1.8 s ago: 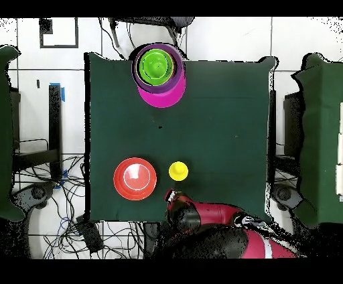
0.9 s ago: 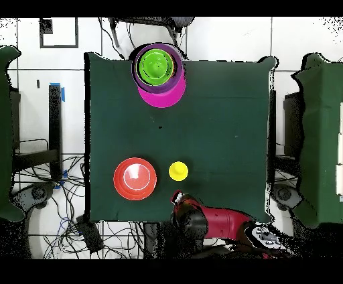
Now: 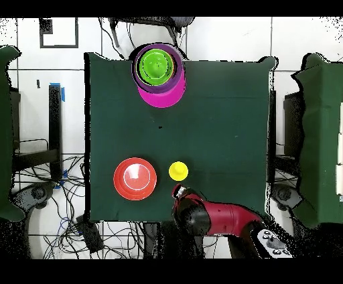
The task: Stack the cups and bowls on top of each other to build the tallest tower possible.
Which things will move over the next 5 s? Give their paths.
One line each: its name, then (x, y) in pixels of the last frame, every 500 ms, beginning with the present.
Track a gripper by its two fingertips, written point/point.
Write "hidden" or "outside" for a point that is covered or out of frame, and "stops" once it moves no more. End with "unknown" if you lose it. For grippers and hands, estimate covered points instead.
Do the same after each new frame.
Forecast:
gripper: (182, 186)/(191, 191) (180, 187)/(188, 192) (178, 188)/(186, 193) (177, 186)/(185, 191) (177, 185)/(185, 190) (184, 179)/(192, 184) (190, 173)/(198, 179) (191, 172)/(199, 177) (190, 171)/(198, 177) (183, 172)/(192, 177) (177, 175)/(186, 180)

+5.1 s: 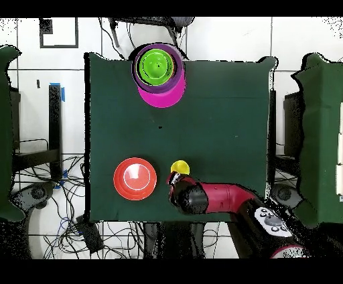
yellow cup: (180, 170) (177, 171) (177, 171) (174, 170) (179, 168) (179, 169) (175, 169) (175, 160) (175, 142) (170, 122) (166, 103)
gripper: (176, 175)/(185, 180) (174, 173)/(182, 178) (176, 175)/(180, 178) (181, 173)/(181, 173) (187, 170)/(187, 170) (187, 173)/(187, 173) (182, 172)/(182, 172) (183, 163)/(183, 163) (186, 146)/(186, 146) (184, 127)/(184, 127) (182, 107)/(182, 107)

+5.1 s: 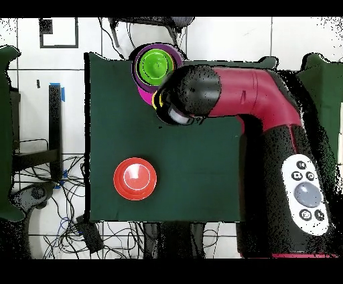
yellow cup: (166, 100) (171, 90) (171, 71) (159, 50) (149, 38) (148, 31) (153, 26) (158, 24) (161, 24) (164, 24) (164, 22)
gripper: (182, 105)/(182, 105) (190, 97)/(190, 97) (191, 80)/(191, 80) (179, 57)/(179, 57) (167, 43)/(167, 43) (164, 34)/(164, 34) (170, 27)/(170, 27) (178, 25)/(178, 25) (179, 27)/(179, 27) (183, 26)/(183, 26) (184, 19)/(184, 19)

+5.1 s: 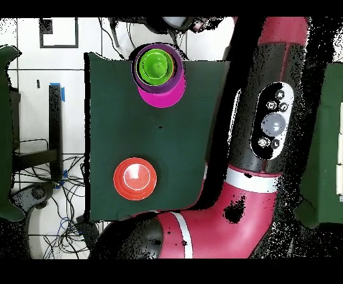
yellow cup: (165, 22) (163, 22) (161, 24) (156, 29) (150, 34) (145, 39) (141, 43) (140, 46) (140, 47) (143, 45) (146, 45)
gripper: (184, 17)/(184, 17) (184, 17)/(184, 17) (182, 23)/(182, 23) (176, 31)/(176, 31) (170, 31)/(170, 31) (165, 35)/(165, 35) (161, 38)/(161, 38) (159, 45)/(159, 45) (160, 45)/(160, 45) (162, 45)/(162, 45) (164, 45)/(164, 45)

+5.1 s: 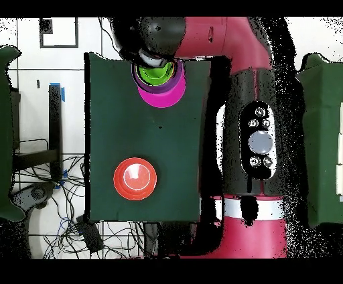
yellow cup: (146, 45) (153, 43) (160, 41) (159, 44) (157, 44) (154, 45) (151, 50) (148, 56) (143, 65) stops
gripper: (164, 46)/(164, 46) (169, 45)/(169, 45) (174, 44)/(174, 44) (171, 53)/(171, 53) (169, 54)/(169, 54) (167, 54)/(167, 54) (165, 57)/(165, 57) (162, 65)/(162, 65) (160, 75)/(160, 75) stops

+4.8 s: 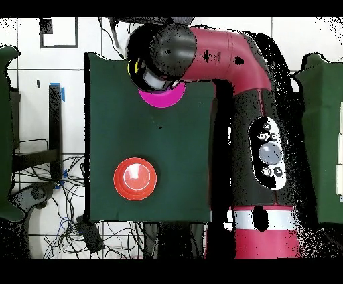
yellow cup: (142, 67) (146, 66) (154, 66) stops
gripper: (159, 75)/(159, 75) (159, 75)/(160, 75) (153, 69)/(165, 77) (154, 69)/(165, 77) (154, 68)/(166, 76) (158, 66)/(171, 75) (162, 56)/(177, 66) (173, 48)/(188, 59) (201, 46)/(217, 59) (249, 43)/(265, 55) (275, 53)/(288, 63)

